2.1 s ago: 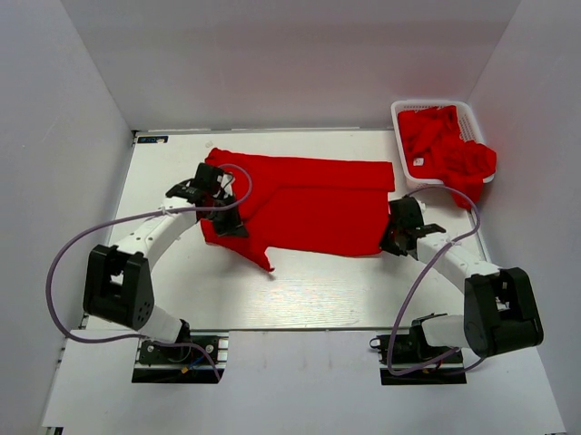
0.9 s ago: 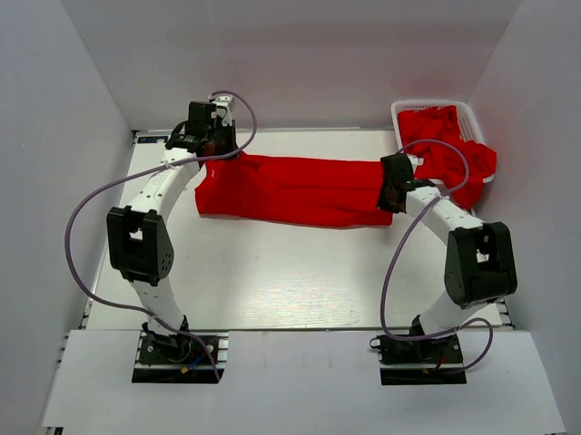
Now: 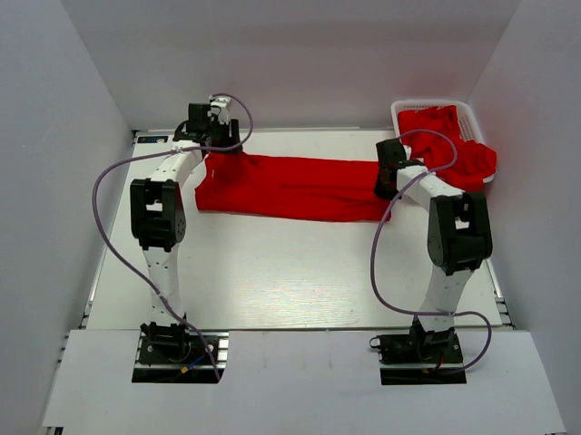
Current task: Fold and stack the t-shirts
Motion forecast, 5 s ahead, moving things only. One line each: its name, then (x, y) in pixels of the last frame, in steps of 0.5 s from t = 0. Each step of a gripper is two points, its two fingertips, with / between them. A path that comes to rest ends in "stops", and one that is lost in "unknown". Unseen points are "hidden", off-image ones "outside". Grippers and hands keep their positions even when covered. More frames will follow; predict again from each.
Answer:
red t-shirt: (292, 187) (292, 187) (292, 187) (294, 180) (294, 194) (286, 209) stops
robot's left gripper: (225, 146)/(241, 147) (216, 144)/(239, 144) (232, 177)/(252, 174) (236, 172)/(255, 167) (258, 145)/(274, 140) (283, 145)/(299, 141) (277, 116)/(294, 111) (237, 182)/(262, 180) (223, 276)/(248, 270) (235, 279)/(252, 277) (246, 284)/(246, 284)
robot's right gripper: (383, 197)/(386, 198) (364, 182)/(390, 187) (349, 195)/(374, 198) (348, 196)/(372, 200) (283, 277)/(300, 266) (246, 291)/(256, 274) (241, 253)/(258, 234) (306, 271)/(333, 265) (313, 284)/(340, 283) (310, 287)/(333, 287) (320, 288)/(320, 288)

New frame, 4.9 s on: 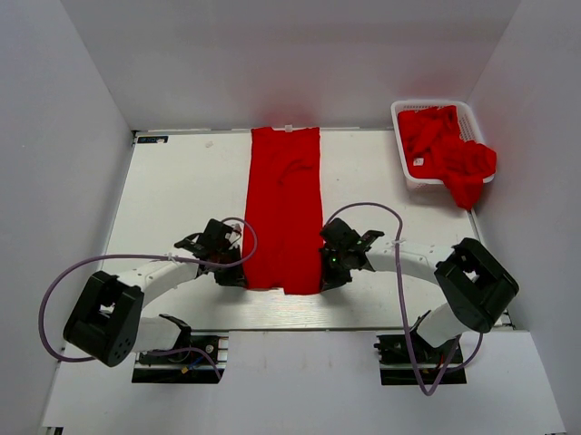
red t-shirt: (284, 213) (284, 210) (284, 191) (284, 180) (284, 178) stops
robot's left gripper: (246, 284)/(246, 284) (248, 274)/(248, 274) (255, 223)/(255, 223) (249, 188)/(249, 188) (252, 179)/(252, 179) (248, 173)/(260, 169) (222, 149)/(245, 140) (255, 180)/(277, 177) (265, 189)/(285, 186) (270, 172)/(290, 169) (263, 163)/(283, 160)
robot's right gripper: (320, 288)/(320, 288) (318, 278)/(318, 278) (311, 224)/(311, 224) (316, 193)/(316, 193) (315, 183)/(315, 183) (310, 172)/(316, 173) (319, 160)/(340, 167) (311, 189)/(333, 190) (313, 185)/(336, 186) (316, 189)/(339, 191) (320, 190)/(343, 191)

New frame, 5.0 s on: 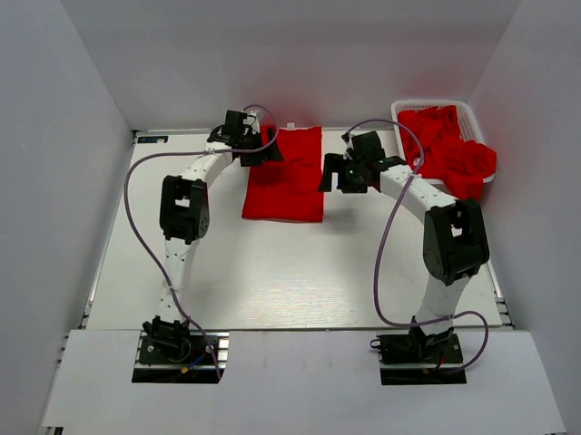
red t-shirt: (285, 175) (285, 175) (285, 175) (286, 175) (284, 216) (288, 217) (287, 207) (288, 204) (288, 201) stops
robot's left gripper: (262, 163)/(283, 160) (225, 184)/(252, 181) (229, 213)/(253, 212) (252, 215)/(252, 215) (250, 263)/(250, 263) (252, 242)/(252, 242) (247, 198)/(247, 198) (248, 184)/(248, 184) (252, 175)/(252, 175) (242, 165)/(265, 156) (241, 183)/(264, 177)
robot's right gripper: (320, 190)/(343, 191) (312, 202)/(337, 201) (311, 215)/(336, 215) (315, 218)/(315, 218) (327, 254)/(327, 254) (328, 246)/(328, 246) (331, 199)/(331, 199) (328, 182)/(328, 182) (326, 177)/(326, 177) (311, 162)/(332, 168) (324, 168)/(347, 173)

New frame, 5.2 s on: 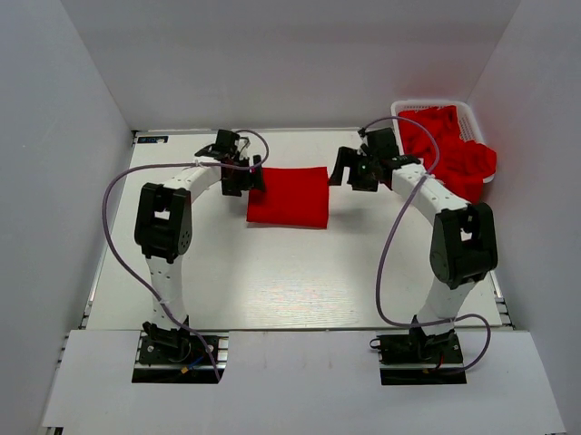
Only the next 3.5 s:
red t-shirt: (288, 198) (279, 194) (256, 186) (212, 168) (172, 151) (167, 150) stops
robot's left gripper: (242, 194)/(265, 190) (258, 200)/(261, 200) (233, 188)/(233, 188) (177, 155)/(177, 155) (146, 143)/(146, 143) (126, 134)/(152, 139) (183, 140)/(212, 136) (240, 239)/(267, 240)
robot's right gripper: (329, 183)/(353, 187) (346, 197)/(372, 201) (357, 197)/(384, 201) (354, 183)/(381, 187) (345, 182)/(370, 186) (345, 182)/(371, 185) (357, 205)/(383, 210) (366, 236)/(392, 242)

